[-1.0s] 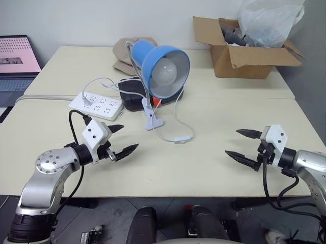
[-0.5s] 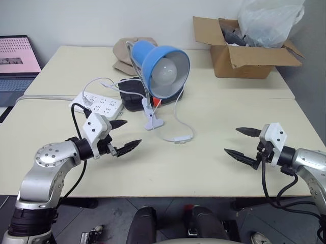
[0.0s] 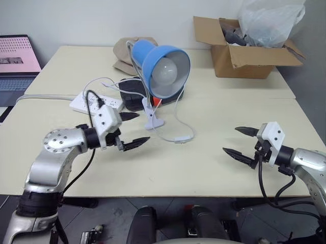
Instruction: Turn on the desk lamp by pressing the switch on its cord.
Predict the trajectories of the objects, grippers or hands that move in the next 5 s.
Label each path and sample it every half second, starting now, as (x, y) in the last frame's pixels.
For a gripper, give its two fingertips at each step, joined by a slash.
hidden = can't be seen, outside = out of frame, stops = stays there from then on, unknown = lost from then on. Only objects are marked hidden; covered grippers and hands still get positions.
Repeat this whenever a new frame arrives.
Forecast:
left gripper: (140, 115)/(150, 137) (174, 130)/(176, 151) (180, 135)/(181, 149) (181, 136)/(182, 144) (182, 134)/(183, 140) (182, 134)/(183, 140) (182, 135)/(183, 141) (181, 136)/(182, 141) (181, 135)/(181, 141) (180, 132)/(181, 140) (181, 128)/(183, 142)
right gripper: (234, 129)/(222, 148) (230, 138)/(216, 157) (230, 142)/(216, 161) (217, 134)/(206, 156) (200, 125)/(193, 150) (188, 129)/(185, 147) (186, 133)/(184, 143) (184, 132)/(183, 143) (195, 127)/(190, 146) (215, 127)/(205, 150) (225, 132)/(211, 152)

